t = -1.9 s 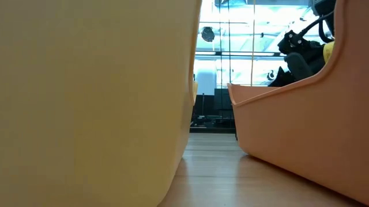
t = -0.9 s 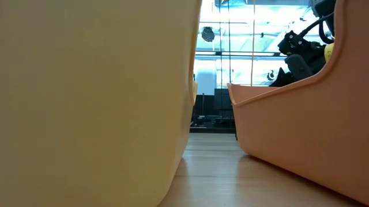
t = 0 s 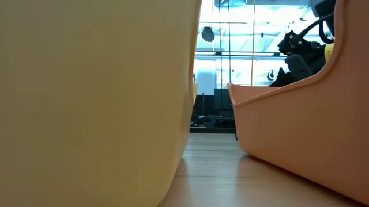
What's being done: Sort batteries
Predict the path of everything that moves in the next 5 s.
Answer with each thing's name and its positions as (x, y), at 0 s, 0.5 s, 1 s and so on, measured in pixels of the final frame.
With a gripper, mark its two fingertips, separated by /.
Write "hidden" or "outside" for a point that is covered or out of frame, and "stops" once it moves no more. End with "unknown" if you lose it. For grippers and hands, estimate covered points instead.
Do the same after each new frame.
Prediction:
right gripper: (257, 101)/(253, 100) (258, 103)/(254, 102) (262, 108)/(259, 107) (262, 103)/(258, 102) (258, 97)/(255, 96) (258, 97)/(254, 96) (259, 100)/(255, 99) (260, 102)/(256, 100) (261, 104)/(258, 103) (260, 103)/(257, 102) (257, 100)/(253, 99)

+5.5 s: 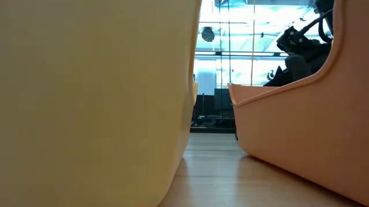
yellow plastic bin: (86, 99) (86, 99) (86, 99) (86, 99) (86, 99) (86, 99) (86, 99) (86, 99) (86, 99) (87, 96) (90, 84)
right gripper: (253, 97)/(250, 96) (254, 98)/(250, 97) (254, 99)/(251, 98) (254, 99)/(251, 98) (253, 99)/(250, 98) (253, 99)/(250, 98) (254, 102)/(251, 101) (254, 102)/(251, 101) stops

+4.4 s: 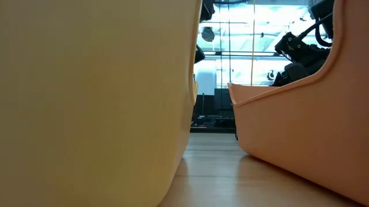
yellow plastic bin: (86, 99) (89, 86) (91, 80) (91, 97) stops
right gripper: (256, 105)/(253, 103) (256, 104)/(253, 103) (256, 104)/(253, 103) (257, 104)/(253, 103) (263, 107)/(259, 106) (274, 112)/(270, 110) (283, 105)/(279, 104) stops
left gripper: (157, 98)/(164, 98) (155, 100)/(161, 100) (153, 103)/(157, 103) (152, 106)/(157, 106) (161, 117)/(168, 117) (159, 125)/(166, 125) (166, 125)/(173, 125) (147, 129)/(154, 129) (138, 132)/(145, 132) (139, 134)/(146, 134) (143, 137)/(148, 137)

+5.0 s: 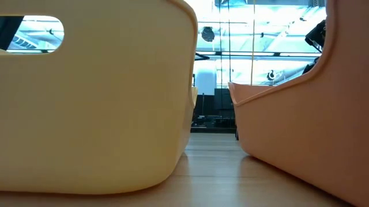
left gripper: (143, 137)/(148, 137) (143, 138)/(146, 138) (137, 126)/(141, 126) (131, 92)/(135, 92) (118, 92)/(122, 92) (129, 98)/(132, 98) (136, 114)/(140, 114) (141, 123)/(145, 123) (146, 129)/(150, 129) (150, 135)/(155, 135) (136, 118)/(140, 118)

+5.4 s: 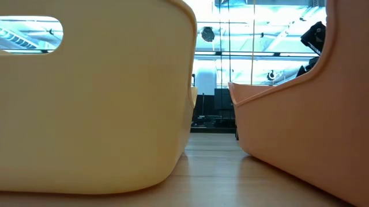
right gripper: (278, 103)/(274, 102) (277, 103)/(273, 102) (276, 96)/(273, 95) (271, 64)/(270, 61) (269, 52)/(268, 50) (265, 53)/(264, 51) (266, 61)/(264, 58) (270, 75)/(268, 73) (274, 103)/(271, 101) (270, 119)/(266, 118) (269, 130)/(265, 129)
left gripper: (118, 95)/(122, 95) (115, 95)/(119, 95) (115, 93)/(119, 93) (118, 81)/(121, 81) (135, 70)/(138, 70) (176, 61)/(179, 60) (172, 60)/(175, 59) (140, 64)/(143, 64) (124, 62)/(128, 62) (118, 63)/(122, 63) (118, 63)/(121, 63)

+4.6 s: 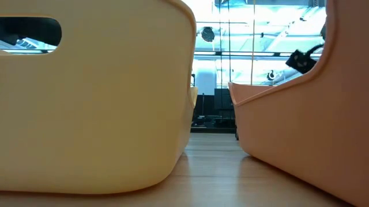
right gripper: (269, 122)/(265, 121) (269, 133)/(264, 131) (268, 136)/(264, 135) (272, 126)/(268, 125) (276, 130)/(272, 129) (276, 136)/(273, 135) (272, 99)/(269, 97) (303, 59)/(300, 57) (316, 39)/(317, 42) (280, 39)/(286, 41) (268, 63)/(268, 58)
left gripper: (118, 63)/(121, 63) (118, 63)/(121, 63) (118, 63)/(121, 63) (118, 63)/(121, 63) (118, 63)/(121, 63) (118, 63)/(121, 63) (118, 63)/(121, 63) (118, 63)/(122, 63) (122, 63)/(125, 63) (127, 62)/(130, 62) (128, 62)/(131, 62)

